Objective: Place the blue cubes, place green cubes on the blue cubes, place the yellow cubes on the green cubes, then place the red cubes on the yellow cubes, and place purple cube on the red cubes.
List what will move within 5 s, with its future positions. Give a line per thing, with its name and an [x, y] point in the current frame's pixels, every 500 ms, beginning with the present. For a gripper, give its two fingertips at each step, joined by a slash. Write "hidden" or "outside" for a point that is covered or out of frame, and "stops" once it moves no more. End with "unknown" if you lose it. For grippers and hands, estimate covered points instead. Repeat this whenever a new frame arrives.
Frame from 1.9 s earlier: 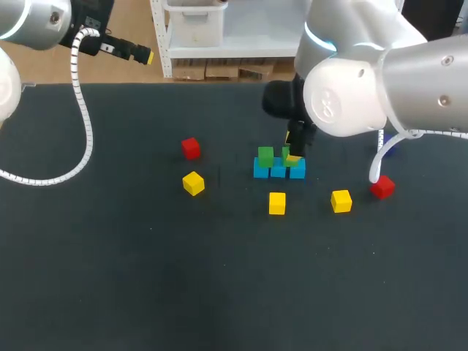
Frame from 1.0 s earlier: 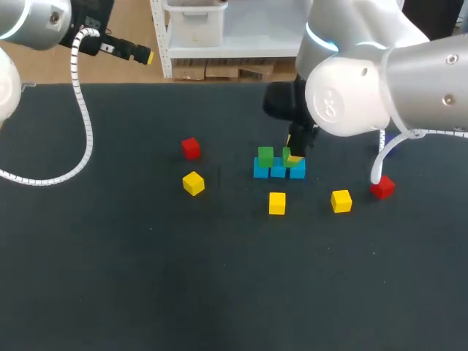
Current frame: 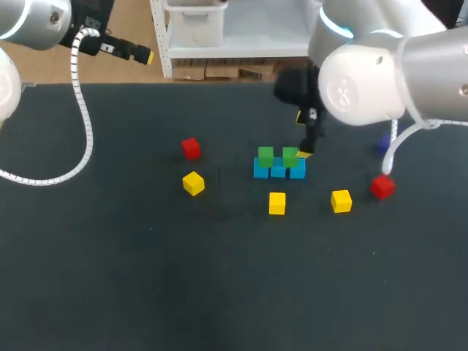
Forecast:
yellow cube: [277, 203] [277, 203] [277, 203] [277, 203] [277, 203] [277, 203] [277, 203] [277, 203] [277, 206] [278, 207] [285, 195]
robot's right gripper: [302, 155]/[302, 124] [320, 163]/[322, 131] [334, 182]/[334, 146] [334, 194]/[332, 157] [318, 201]/[316, 162] [300, 208]/[298, 169] [286, 214]/[284, 180] [285, 220]/[281, 188] [282, 216]/[279, 196] [282, 209]/[281, 197] [290, 196]/[289, 184]

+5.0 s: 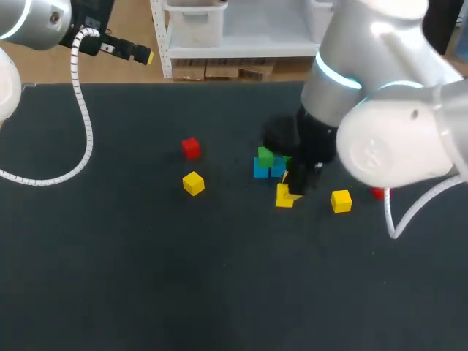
yellow cube: [285, 195] [284, 180] [283, 164] [281, 151] [279, 148] stops
robot's right gripper: [290, 196]/[289, 184] [294, 161]/[292, 149] [287, 156]/[286, 144] [285, 153]/[284, 142] [283, 150]/[282, 138] [282, 148]/[281, 136] [282, 148]/[281, 136] [283, 148]/[282, 136] [283, 153]/[280, 129] [281, 148]/[279, 131] [280, 147]/[279, 133]

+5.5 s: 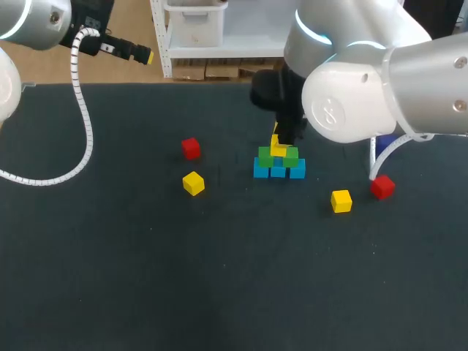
robot's right gripper: [281, 146]/[279, 134] [280, 146]/[278, 135] [280, 144]/[279, 138] [279, 142]/[279, 141] [280, 145]/[279, 131] [286, 153]/[283, 123] [282, 155]/[278, 122] [280, 150]/[278, 129] [280, 146]/[279, 132] stops

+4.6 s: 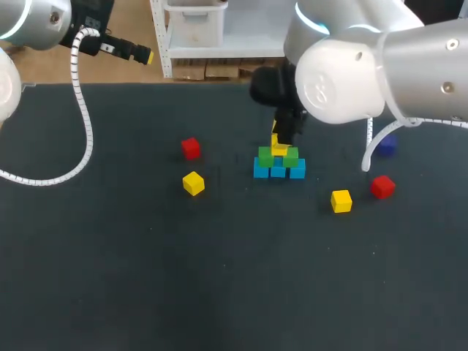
yellow cube: [341, 201] [341, 201] [341, 201] [341, 201] [341, 201] [341, 201] [341, 201] [342, 200] [342, 196] [345, 160] [327, 144]
robot's right gripper: [280, 147]/[278, 134] [280, 147]/[278, 134] [281, 143]/[282, 110] [302, 148]/[306, 115] [325, 175]/[327, 139] [344, 203]/[339, 165] [351, 220]/[346, 182] [345, 217]/[342, 191] [344, 206]/[343, 193] [348, 164]/[347, 152] [325, 146]/[324, 133]

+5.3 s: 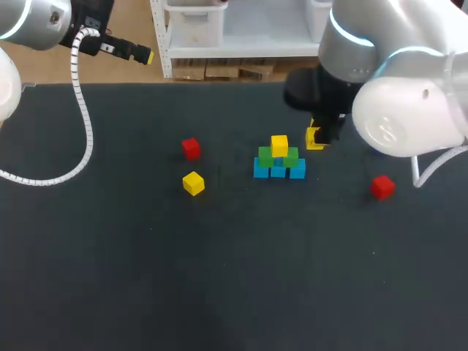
yellow cube: [315, 138] [301, 140] [297, 144] stops
robot's right gripper: [317, 143]/[316, 131] [303, 145]/[302, 132] [300, 149]/[298, 137] [298, 148]/[296, 137] [297, 148]/[295, 137] [296, 148]/[295, 137] [296, 148]/[294, 137] [296, 151]/[293, 135] [305, 141]/[304, 107] [331, 108]/[341, 74] [356, 94]/[373, 61]

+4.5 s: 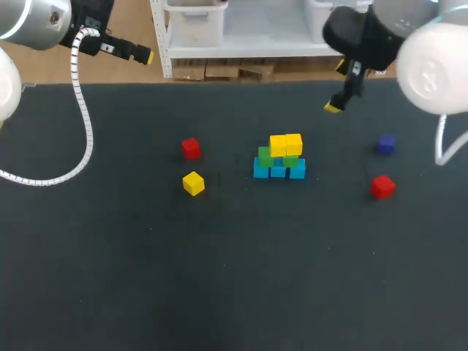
robot's left gripper: [111, 45]/[148, 59] [111, 45]/[148, 59] [111, 45]/[148, 59] [111, 45]/[148, 59] [111, 45]/[148, 59] [111, 45]/[148, 59] [114, 52]/[149, 72] [136, 116]/[166, 141] [165, 157]/[190, 183] [179, 165]/[201, 190] [182, 171]/[200, 190]
robot's right gripper: [331, 108]/[341, 74] [356, 94]/[373, 61] [384, 72]/[410, 42] [394, 63]/[425, 36] stops

